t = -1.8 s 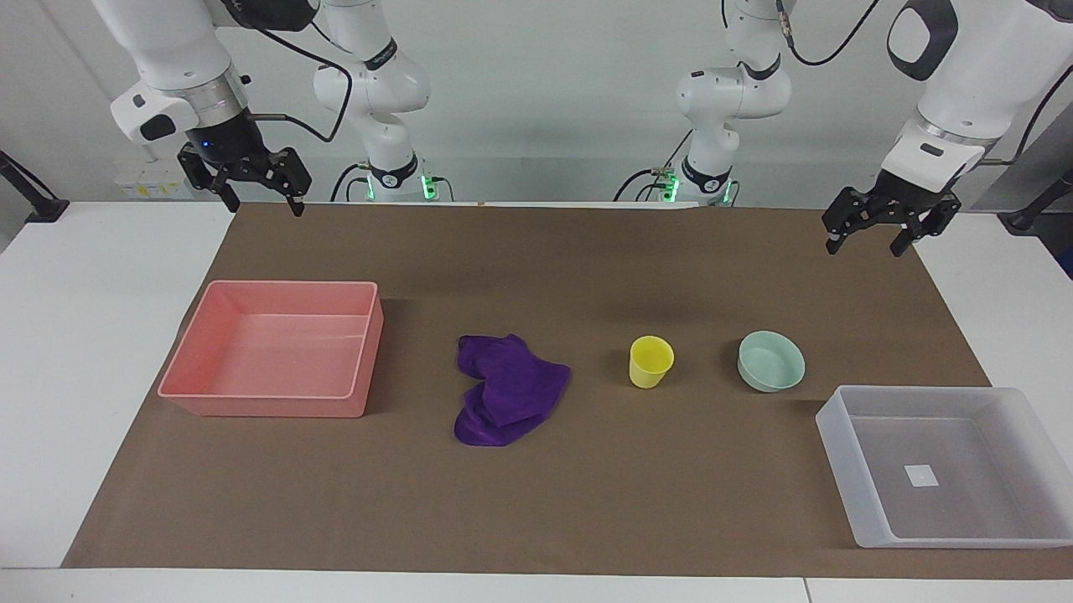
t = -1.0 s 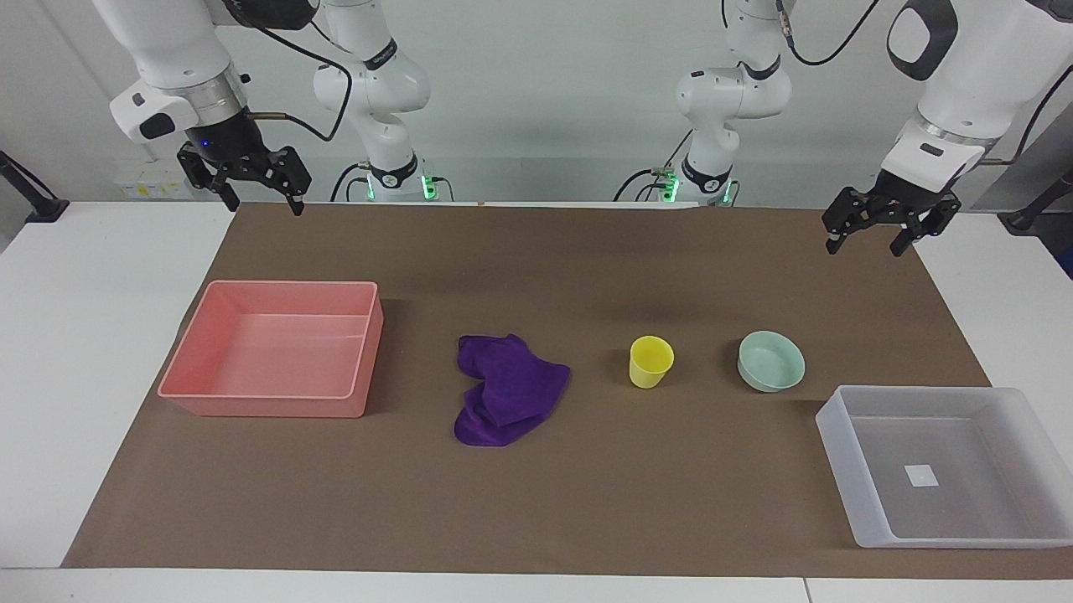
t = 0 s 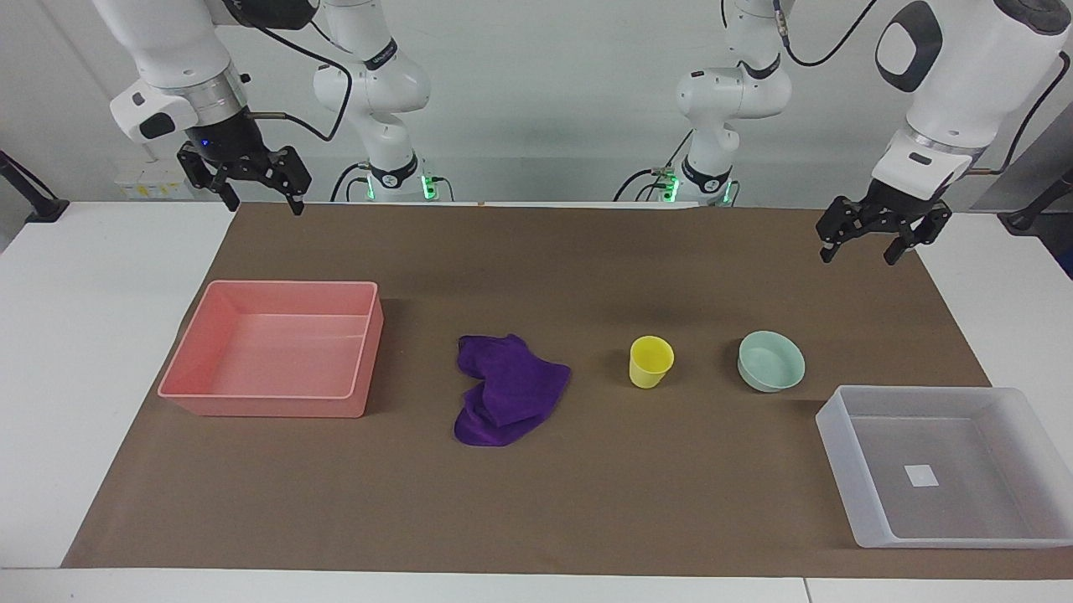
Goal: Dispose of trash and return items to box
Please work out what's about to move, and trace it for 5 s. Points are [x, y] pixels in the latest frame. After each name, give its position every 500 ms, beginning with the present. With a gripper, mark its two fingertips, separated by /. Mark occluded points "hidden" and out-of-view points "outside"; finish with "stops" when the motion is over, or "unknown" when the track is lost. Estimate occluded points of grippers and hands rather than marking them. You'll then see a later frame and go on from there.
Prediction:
mint green bowl: [771, 360] [771, 360] [771, 360] [771, 360] [771, 360] [759, 358] [805, 355] [855, 375] [910, 422] [932, 447] [930, 458]
robot's left gripper: [828, 258]/[887, 260] [813, 280]/[870, 281] [784, 316]/[834, 317] [766, 344]/[811, 343] [764, 357]/[797, 356] [787, 361]/[788, 361] [832, 356]/[833, 356] [885, 373]/[886, 373] [938, 418]/[940, 418] [959, 443]/[960, 442] [957, 455]/[958, 454]
robot's right gripper: [237, 207]/[297, 211] [237, 207]/[297, 210] [237, 207]/[297, 210] [237, 207]/[297, 210] [237, 207]/[297, 210] [237, 207]/[297, 210] [237, 207]/[297, 210] [237, 207]/[297, 210] [237, 207]/[297, 210] [232, 206]/[292, 210] [257, 230]/[316, 234]

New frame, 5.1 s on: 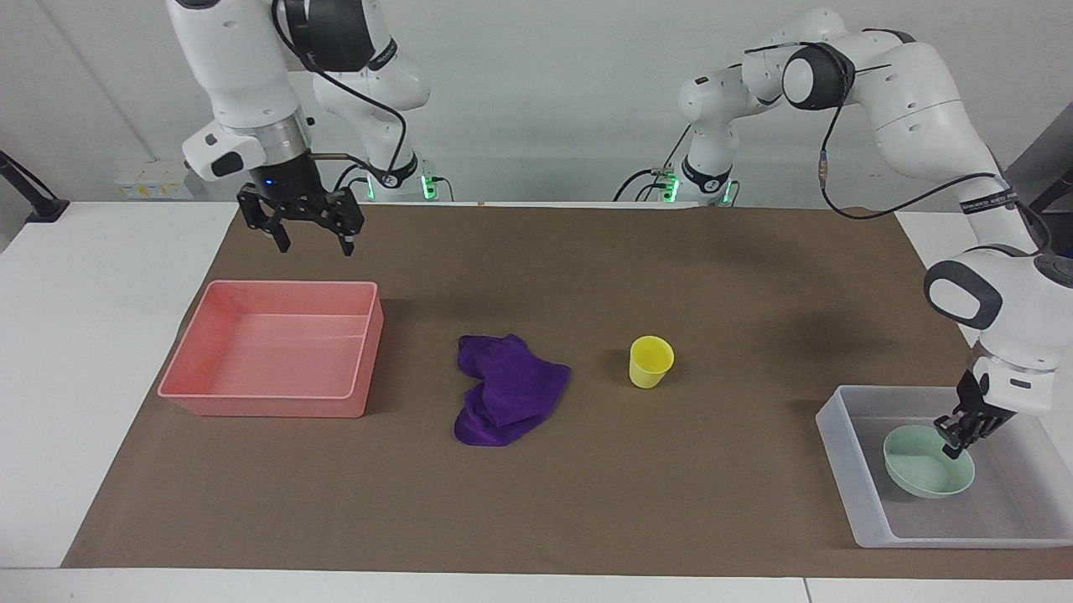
purple cloth: [508, 389] [508, 389] [508, 389] [508, 391] [504, 396] [490, 388] [444, 335] [350, 308] [280, 312] [281, 334] [297, 350]
yellow cup: [650, 360] [650, 360] [650, 360] [650, 360] [650, 360] [650, 360] [650, 360] [656, 360] [717, 374] [841, 389] [925, 415]
robot's left gripper: [953, 456]/[954, 455] [947, 461]/[975, 453] [940, 439]/[989, 431] [864, 378]/[920, 379] [741, 352]/[794, 356] [667, 347]/[715, 350] [651, 352]/[693, 356] [665, 363]/[669, 363] [723, 375]/[725, 375] [868, 385]/[869, 385] [953, 420]/[955, 420]
robot's right gripper: [287, 248]/[346, 252] [380, 321]/[436, 321] [445, 373]/[496, 369] [473, 383]/[519, 376] [479, 382]/[507, 378] [485, 370]/[489, 370] [439, 307]/[443, 307] [339, 278]/[344, 278] [252, 282]/[256, 282] [269, 313]/[273, 314] [286, 341]/[291, 341]

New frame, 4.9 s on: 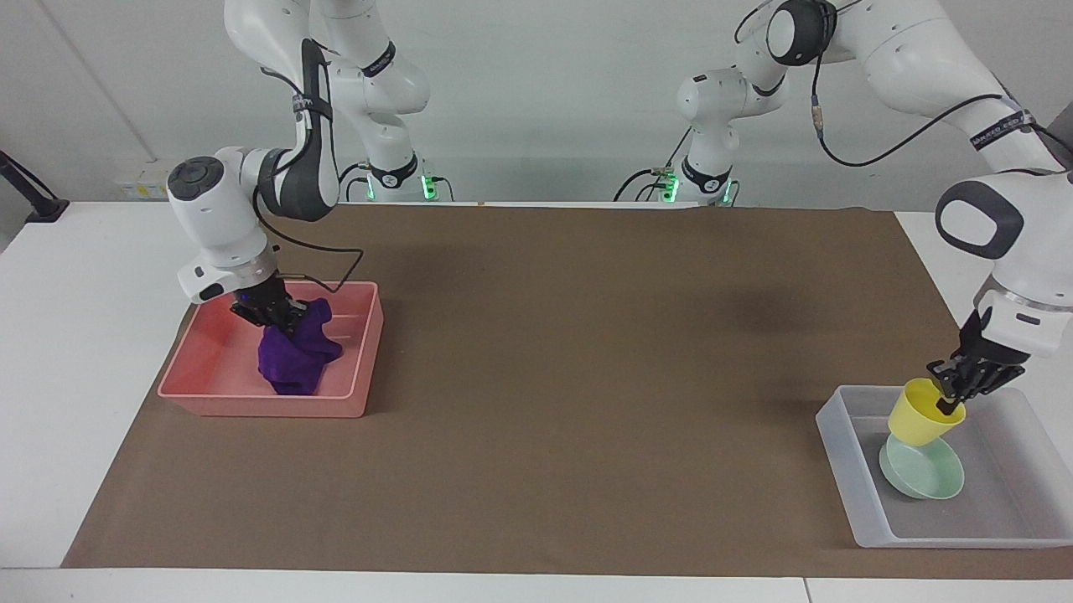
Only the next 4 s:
yellow cup: [924, 412] [931, 435] [919, 442] stops
robot's left gripper: [948, 413]/[950, 413] [956, 437]/[957, 437] [937, 442]/[938, 442] [929, 443]/[952, 439] [900, 392]/[953, 393] [816, 301]/[872, 308] [823, 270]/[884, 275] [824, 256]/[886, 262] [822, 250]/[882, 254]
robot's right gripper: [285, 337]/[289, 338] [272, 343]/[308, 346] [262, 318]/[313, 324] [306, 280]/[359, 286] [266, 227]/[325, 234] [256, 214]/[315, 220] [258, 216]/[316, 221] [248, 216]/[307, 220] [248, 215]/[307, 219]

